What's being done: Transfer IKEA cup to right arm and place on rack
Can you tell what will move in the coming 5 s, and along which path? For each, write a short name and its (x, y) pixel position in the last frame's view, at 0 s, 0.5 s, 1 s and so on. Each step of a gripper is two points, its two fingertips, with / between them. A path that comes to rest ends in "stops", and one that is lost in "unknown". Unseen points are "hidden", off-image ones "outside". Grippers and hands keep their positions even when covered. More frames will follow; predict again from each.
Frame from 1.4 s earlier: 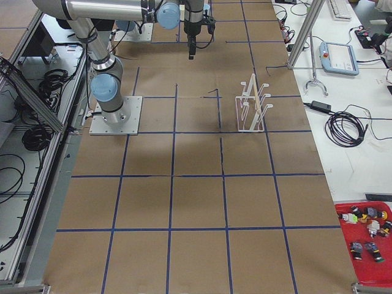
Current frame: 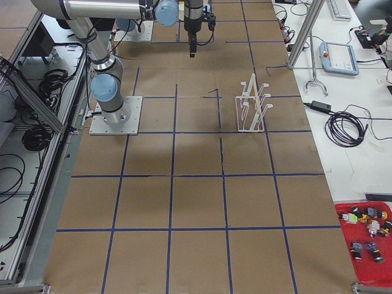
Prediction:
robot's left gripper: outside outside outside outside outside/(205, 0) (205, 4)/(205, 10) (204, 9)/(204, 15) (204, 11)/(204, 16) (204, 14)/(204, 14) (208, 6)/(208, 6) outside

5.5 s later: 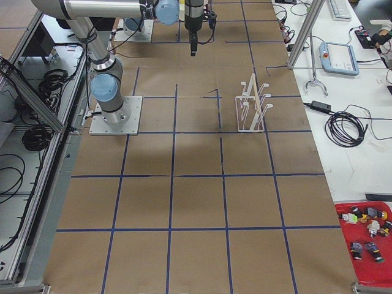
light blue cup: hidden (246, 0) (245, 3) (243, 8) (237, 11) (232, 14) (228, 17) stops
robot's left gripper: outside outside (246, 2)/(245, 3) (241, 6)/(241, 6) (232, 10)/(232, 10) (228, 14)/(228, 14) (225, 16)/(225, 16) stops
robot's right gripper: (192, 44)/(193, 56) (192, 44)/(193, 56) (196, 43)/(197, 55) (215, 34)/(213, 48) (218, 24)/(215, 41) (219, 20)/(213, 38) (219, 17)/(211, 34) (224, 22)/(216, 38) (231, 17)/(222, 31) (235, 15)/(225, 29) (235, 16)/(226, 30)

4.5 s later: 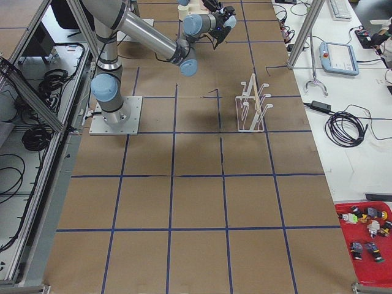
light blue cup: (228, 19) (228, 19) (228, 19) (228, 19) (228, 19) (231, 22) (238, 27) (248, 39) (259, 53) (266, 64) (270, 72)
robot's left gripper: (224, 17)/(223, 17) (223, 17)/(223, 17) (223, 17)/(223, 17) (223, 17)/(223, 17) (224, 16)/(223, 16) (228, 13)/(219, 11) (231, 6)/(223, 5) outside outside outside outside
robot's right gripper: (235, 15)/(225, 29) (235, 16)/(226, 30) (236, 15)/(226, 29) (235, 17)/(228, 27) (235, 17)/(228, 27) (235, 17)/(228, 27) (240, 20)/(234, 31) (252, 35)/(251, 48) (265, 48)/(268, 59) (273, 57)/(276, 66) (277, 68)/(280, 77)

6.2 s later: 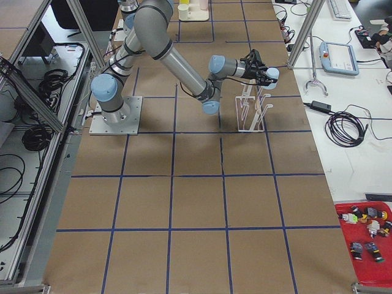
light blue cup: (270, 78) (268, 83) (265, 88) (263, 92) stops
robot's left gripper: outside outside outside (185, 0)/(185, 7) (184, 7)/(184, 14) (183, 7)/(183, 14) (183, 9)/(183, 14) (184, 11)/(184, 11) outside outside outside
robot's right gripper: (274, 72)/(277, 81) (271, 72)/(275, 86) (273, 70)/(276, 83) (273, 51)/(278, 64) (264, 22)/(271, 35) (258, 11)/(264, 26) (255, 6)/(259, 24) (255, 6)/(257, 25) (255, 7)/(254, 26) (251, 10)/(246, 29) (244, 11)/(239, 29)

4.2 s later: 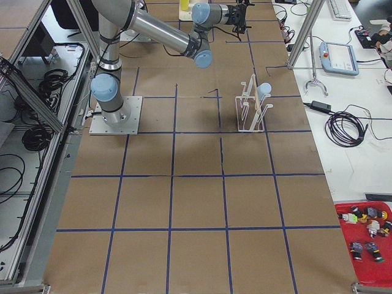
white cup: hidden hidden hidden hidden hidden hidden (247, 12) (242, 18) (239, 21) stops
robot's left gripper: outside outside outside outside outside (247, 2)/(247, 2) (241, 14)/(240, 14) (233, 18)/(233, 18) stops
robot's right gripper: (254, 8)/(251, 27) (249, 12)/(243, 30) (242, 9)/(237, 27) (241, 9)/(235, 26) (241, 10)/(235, 27) (241, 11)/(235, 28) (242, 15)/(236, 31) (245, 17)/(238, 33) (246, 18)/(239, 34) (246, 17)/(239, 33) (245, 15)/(238, 31)

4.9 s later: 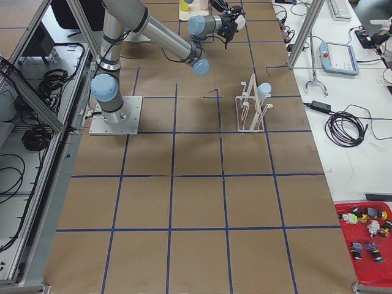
white cup: (238, 20) (238, 20) (239, 20) (239, 20) (239, 21) (239, 21) (245, 27) (253, 35) (261, 51) (269, 66) (277, 81)
robot's left gripper: (230, 18)/(230, 18) (230, 18)/(230, 18) (230, 17)/(230, 17) (231, 17)/(231, 17) (234, 15)/(229, 14) (231, 7)/(223, 5) outside outside outside outside outside
robot's right gripper: (245, 15)/(238, 31) (245, 15)/(238, 30) (245, 15)/(240, 27) (245, 15)/(241, 26) (245, 15)/(241, 26) (246, 15)/(241, 27) (251, 20)/(247, 32) (258, 29)/(258, 42) (266, 41)/(269, 53) (274, 59)/(278, 69) (284, 76)/(288, 84)

